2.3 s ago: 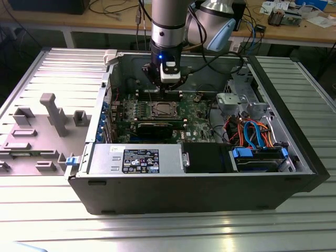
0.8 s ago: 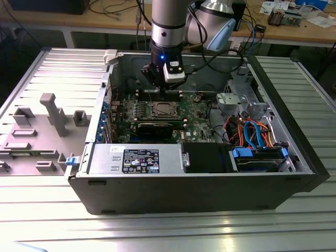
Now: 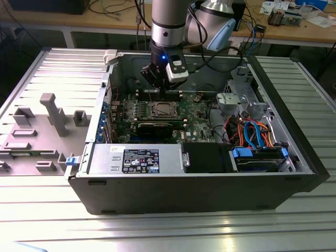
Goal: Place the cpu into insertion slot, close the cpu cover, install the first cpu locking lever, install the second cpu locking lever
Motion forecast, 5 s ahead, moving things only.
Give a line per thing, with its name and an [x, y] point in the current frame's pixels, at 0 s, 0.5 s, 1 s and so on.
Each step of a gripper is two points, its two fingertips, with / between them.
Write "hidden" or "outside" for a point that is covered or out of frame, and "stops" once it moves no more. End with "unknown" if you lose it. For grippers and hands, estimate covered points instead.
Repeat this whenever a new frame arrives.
gripper: [163, 98]/[162, 98] [163, 98]/[162, 98] [163, 98]/[162, 98] [163, 98]/[162, 98] [162, 98]/[162, 98] [161, 98]/[160, 98] [157, 97]/[157, 97] [154, 97]/[154, 97] [151, 97]/[150, 97] [145, 96]/[145, 96] [142, 96]/[142, 96]

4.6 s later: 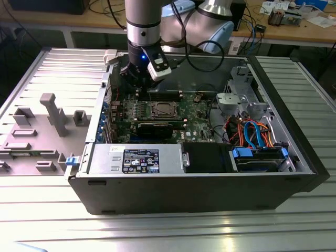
metal cpu locking lever: [149, 93] [149, 93] [149, 93] [149, 93] [149, 93] [150, 93] [151, 93] [153, 94] [156, 95] [159, 96] [161, 97]
gripper: [144, 96]/[144, 96] [142, 96]/[142, 96] [142, 94]/[142, 94] [143, 91]/[142, 91] [143, 90]/[143, 90] [145, 90]/[145, 90] [147, 89]/[147, 89] [153, 90]/[153, 90] [155, 93]/[155, 93] stops

